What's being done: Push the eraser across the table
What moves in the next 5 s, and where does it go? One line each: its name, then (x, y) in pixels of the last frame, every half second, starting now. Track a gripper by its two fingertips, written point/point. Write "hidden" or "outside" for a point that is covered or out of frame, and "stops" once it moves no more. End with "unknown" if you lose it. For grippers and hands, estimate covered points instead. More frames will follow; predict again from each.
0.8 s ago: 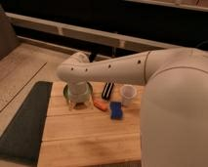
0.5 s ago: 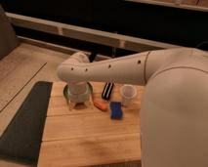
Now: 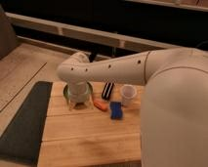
robot's right gripper: (73, 110)/(93, 108) (73, 110)/(93, 108) (73, 110)/(93, 108) (73, 110)/(93, 108) (73, 110)/(93, 108) (84, 102)/(103, 101) (95, 90)/(113, 89) (95, 81)/(111, 80) (96, 79)/(107, 78) (99, 81)/(101, 81) (99, 83)/(100, 83)

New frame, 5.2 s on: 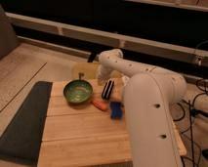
black eraser with white stripes: (108, 90) (108, 90) (108, 90) (108, 90) (111, 91) (115, 93) (121, 96) (127, 98) (133, 99) (134, 99) (134, 99)
robot's right gripper: (99, 85)/(100, 85) (99, 88)/(100, 88) (100, 89)/(101, 89) (102, 92)/(103, 92) (105, 92)/(106, 92) (109, 95)/(110, 95) (116, 97)/(117, 97) (121, 100)/(122, 100) (126, 103)/(127, 103) (127, 103)/(129, 103) (127, 103)/(129, 103)

